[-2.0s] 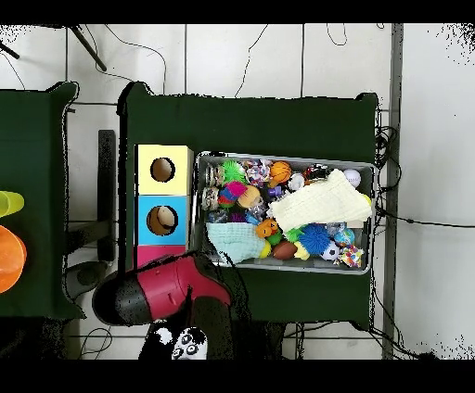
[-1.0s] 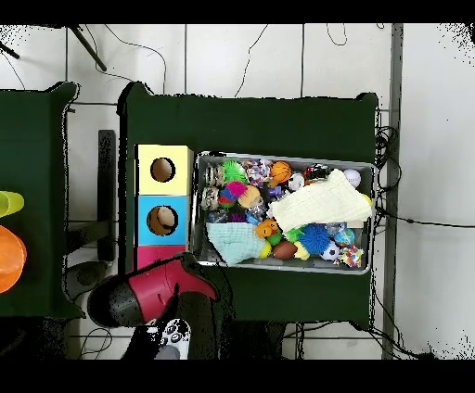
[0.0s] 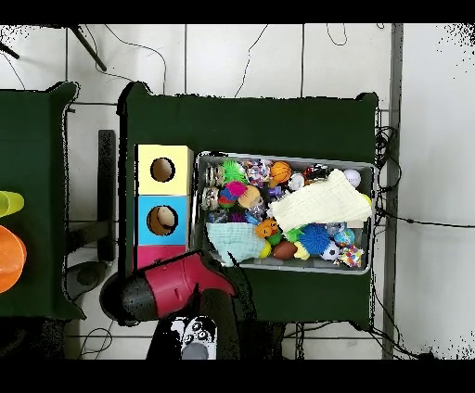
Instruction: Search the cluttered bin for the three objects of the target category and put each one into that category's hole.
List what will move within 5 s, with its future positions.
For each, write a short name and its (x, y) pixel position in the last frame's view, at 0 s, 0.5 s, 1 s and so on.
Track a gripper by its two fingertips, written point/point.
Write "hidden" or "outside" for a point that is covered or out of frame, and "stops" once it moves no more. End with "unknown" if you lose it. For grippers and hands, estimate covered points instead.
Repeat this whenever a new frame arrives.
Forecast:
gripper: (194, 262)/(194, 262) (181, 269)/(181, 269) (178, 275)/(178, 275) (174, 280)/(174, 280) (170, 281)/(170, 281) (168, 281)/(168, 281) (164, 284)/(164, 284) (164, 285)/(164, 285) (161, 288)/(161, 288) (157, 282)/(157, 282) (158, 279)/(158, 279)

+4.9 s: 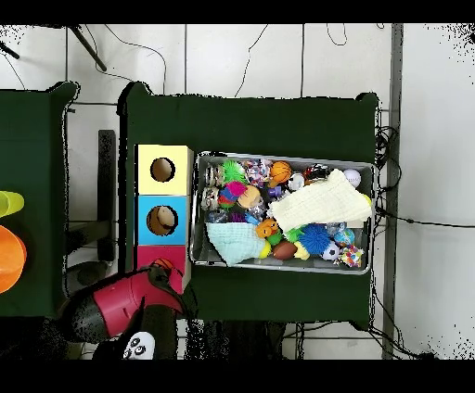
gripper: (157, 279)/(157, 279) (158, 279)/(158, 279) (164, 279)/(164, 279) (173, 283)/(173, 283) (172, 279)/(172, 279) (164, 275)/(164, 275) (156, 260)/(156, 260) (156, 258)/(156, 258) (164, 254)/(164, 254) (164, 255)/(164, 255) (168, 259)/(168, 259)

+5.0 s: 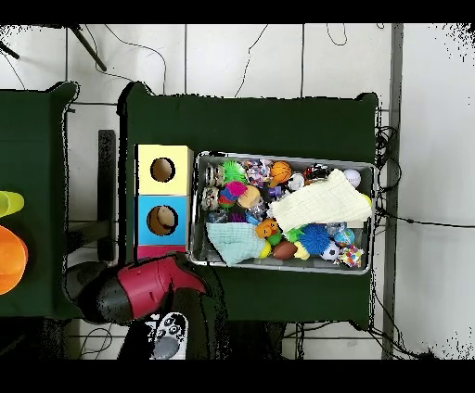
gripper: (168, 259)/(168, 259) (168, 259)/(168, 259) (171, 264)/(171, 264) (183, 279)/(183, 279) (205, 242)/(205, 242) (238, 243)/(238, 243) (231, 251)/(231, 251) (232, 248)/(232, 248) (258, 238)/(258, 238) (261, 239)/(261, 239) (266, 242)/(266, 242)

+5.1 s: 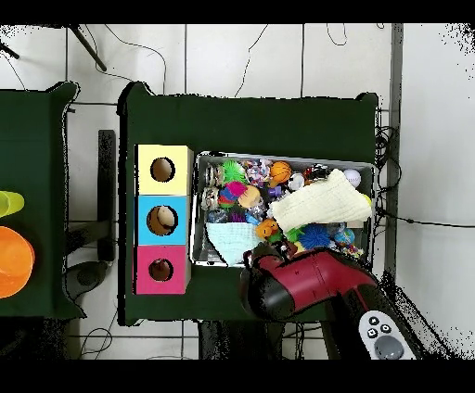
gripper: (267, 242)/(267, 242) (264, 244)/(275, 239) (265, 239)/(278, 233) (272, 230)/(287, 225) (285, 218)/(299, 212) (278, 208)/(291, 202) (278, 207)/(291, 200) (285, 213)/(297, 205) (290, 217)/(301, 208) (306, 221)/(315, 211) (303, 227)/(311, 216)

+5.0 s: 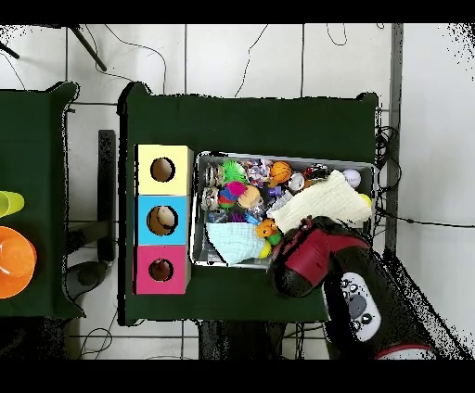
gripper: (299, 227)/(308, 217) (291, 225)/(291, 225) (299, 223)/(299, 223) (310, 228)/(314, 225) (306, 226)/(317, 219) (299, 225)/(313, 219) (282, 223)/(295, 217) (268, 216)/(280, 209) (274, 220)/(286, 213) (280, 218)/(293, 213) (287, 216)/(287, 216)

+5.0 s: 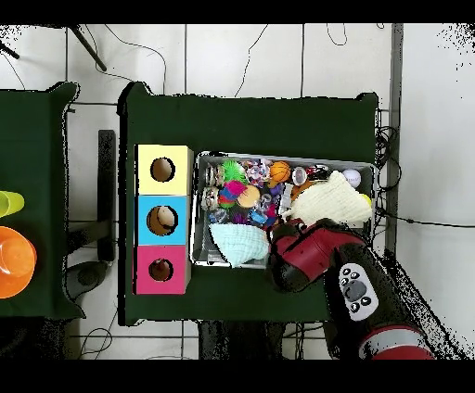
cream cloth: (330, 203) (329, 205) (325, 211) (303, 243) (252, 256) (236, 262) (237, 263) (240, 260) (246, 247) (253, 234) (255, 228)
gripper: (287, 216)/(287, 216) (287, 216)/(287, 216) (287, 228)/(287, 228) (285, 257)/(285, 257) (245, 267)/(245, 267) (222, 279)/(222, 279) (241, 266)/(241, 266) (246, 254)/(246, 254) (251, 232)/(251, 232) (262, 216)/(262, 216) (261, 206)/(261, 206)

